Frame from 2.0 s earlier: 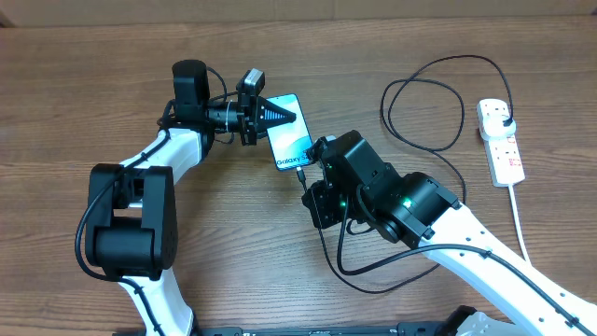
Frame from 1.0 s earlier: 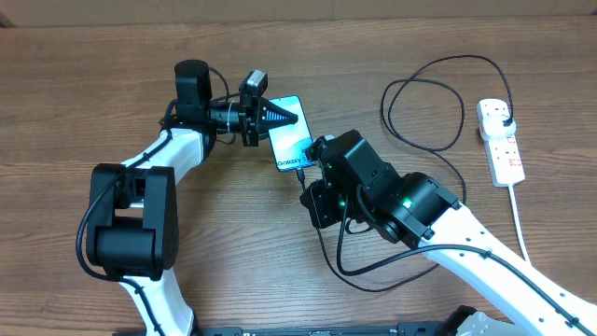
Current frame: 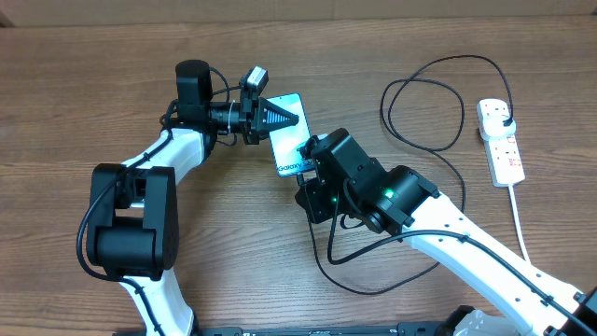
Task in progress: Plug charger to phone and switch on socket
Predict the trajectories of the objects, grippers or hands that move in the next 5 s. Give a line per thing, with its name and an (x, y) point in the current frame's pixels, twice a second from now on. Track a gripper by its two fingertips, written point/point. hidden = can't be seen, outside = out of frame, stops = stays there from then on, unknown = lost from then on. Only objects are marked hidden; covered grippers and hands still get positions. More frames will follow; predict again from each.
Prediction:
blue-screen smartphone: (290, 134) (289, 133) (289, 131) (288, 131) (305, 142) (314, 160) (305, 177) stops
black charging cable: (415, 160) (416, 160) (416, 161) (416, 161) (420, 164) (423, 169) stops
robot's left gripper: (298, 120)/(298, 120) (298, 119)/(298, 119) (297, 117)/(297, 117) (298, 120)/(298, 120) (303, 120)/(303, 120) (324, 140)/(325, 140) (308, 164)/(310, 164) (306, 170)/(310, 168) (305, 169)/(315, 164) (298, 167)/(325, 152) (297, 168)/(329, 158)
robot's right gripper: (301, 198)/(311, 194) (303, 193)/(303, 193) (300, 189)/(300, 189) (300, 188)/(300, 188) (289, 195)/(310, 186) (295, 168)/(331, 153) (304, 162)/(346, 145) (302, 158)/(344, 143) (303, 160)/(345, 145) (306, 165)/(348, 151) (305, 166)/(349, 151)

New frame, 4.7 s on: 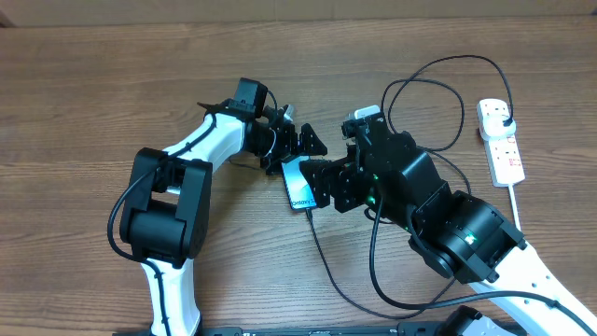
blue-screen smartphone: (300, 175) (308, 175) (312, 175) stops
robot's left gripper: (296, 168)/(324, 152) (298, 166)/(332, 160) (297, 166)/(331, 157) (286, 164)/(320, 153) (252, 171)/(288, 159) (175, 168)/(228, 162) (133, 210)/(193, 200) (120, 216)/(181, 203) (117, 219)/(179, 207) stops
robot's right gripper: (306, 165)/(348, 150) (307, 170)/(350, 155) (305, 171)/(353, 155) (304, 173)/(352, 157) (365, 151)/(365, 151) (477, 155)/(477, 155) (527, 142)/(527, 142) (518, 148)/(518, 148) (515, 141)/(515, 141) (513, 139)/(513, 139) (510, 142)/(510, 142)

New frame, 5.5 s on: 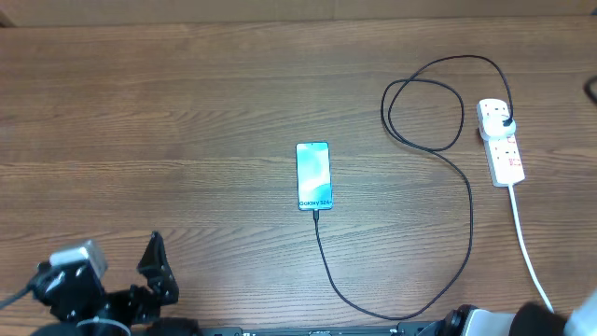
robot's left gripper: (92, 252)/(157, 236) (80, 274)/(146, 257) (92, 305)/(156, 288) (91, 328)/(155, 310) outside/(153, 323) stops
robot's right gripper: outside outside (500, 5)/(500, 5) (481, 57)/(481, 57) (483, 95)/(483, 95) (510, 197)/(510, 197) (501, 307)/(502, 307) outside (462, 191)/(529, 171) (425, 172)/(477, 163) (430, 174)/(482, 170)

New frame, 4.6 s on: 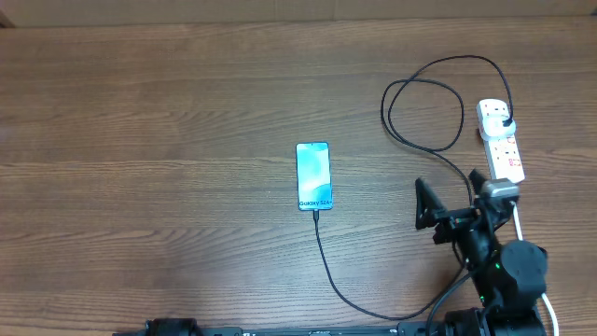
robot's left gripper: outside/(152, 323) outside/(151, 323) outside/(151, 323) outside/(151, 323) outside/(151, 323) outside/(151, 323) outside/(151, 323) outside/(151, 323) outside/(146, 317) (113, 236)/(167, 219) (147, 206)/(193, 195)
robot's right gripper: (419, 184)/(467, 177) (433, 170)/(486, 166) (444, 181)/(497, 180) (435, 185)/(486, 184) (428, 189)/(481, 183) (438, 186)/(489, 187) stops

